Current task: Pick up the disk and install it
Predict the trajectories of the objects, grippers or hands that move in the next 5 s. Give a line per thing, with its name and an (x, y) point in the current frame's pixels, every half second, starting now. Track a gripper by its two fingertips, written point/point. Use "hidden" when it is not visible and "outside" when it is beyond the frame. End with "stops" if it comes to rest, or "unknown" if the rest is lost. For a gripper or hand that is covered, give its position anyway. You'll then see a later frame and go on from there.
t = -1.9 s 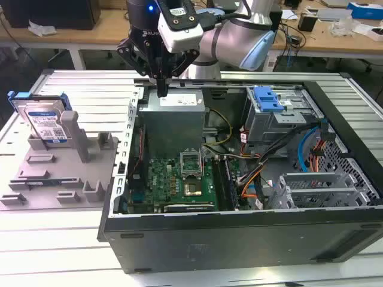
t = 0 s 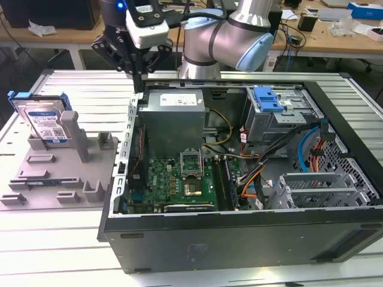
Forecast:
gripper: (137, 91)/(137, 91) (120, 87)/(120, 87) (108, 84)/(108, 84) (96, 82)/(95, 82) (84, 81)/(83, 81) (69, 79)/(69, 79) (60, 77)/(59, 77) (57, 77)/(57, 77) stops

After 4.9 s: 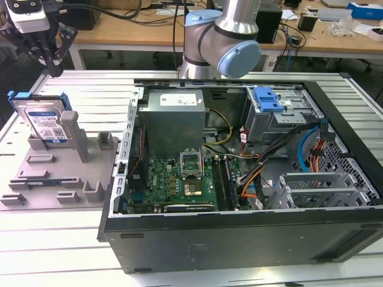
gripper: (56, 77)/(55, 77) (55, 77)/(55, 77) (55, 77)/(55, 77) (55, 77)/(54, 77) (56, 78)/(52, 78) (62, 77)/(45, 80) (63, 76)/(43, 81) stops

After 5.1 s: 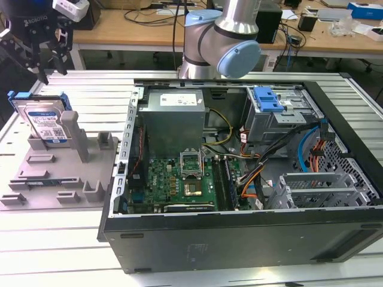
gripper: (60, 76)/(43, 84) (60, 76)/(44, 85) (59, 76)/(45, 86) (59, 77)/(46, 86) (58, 78)/(48, 88) (58, 79)/(50, 89) (58, 79)/(50, 90) (57, 79)/(49, 90) (54, 80)/(47, 90) (48, 81)/(40, 92) (42, 83)/(34, 93)

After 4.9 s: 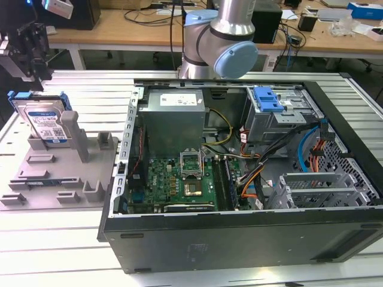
gripper: (43, 82)/(35, 93) (35, 84)/(27, 95) (27, 87)/(19, 98) (25, 88)/(17, 98) (25, 90)/(17, 100) (28, 92)/(20, 103) (29, 95)/(22, 106) (29, 95)/(22, 106) (30, 96)/(23, 107) (31, 99)/(24, 110) (32, 101)/(25, 111)

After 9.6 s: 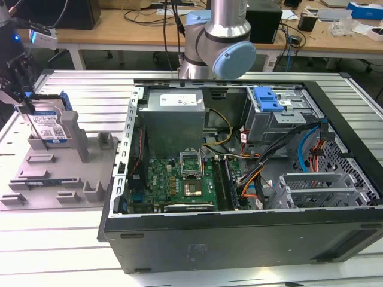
hard disk in blue caddy: (47, 121) (46, 119) (46, 117) (45, 115) (44, 113) (43, 110) (42, 105) (41, 100) (39, 95) (37, 88) (34, 79)
gripper: (33, 108)/(28, 115) (33, 108)/(28, 115) (32, 106)/(27, 114) (31, 103)/(26, 111) (29, 99)/(24, 107) (27, 94)/(22, 102) (25, 90)/(20, 98) (24, 85)/(18, 92) (22, 79)/(16, 86) (19, 71)/(13, 78) (15, 60)/(8, 66)

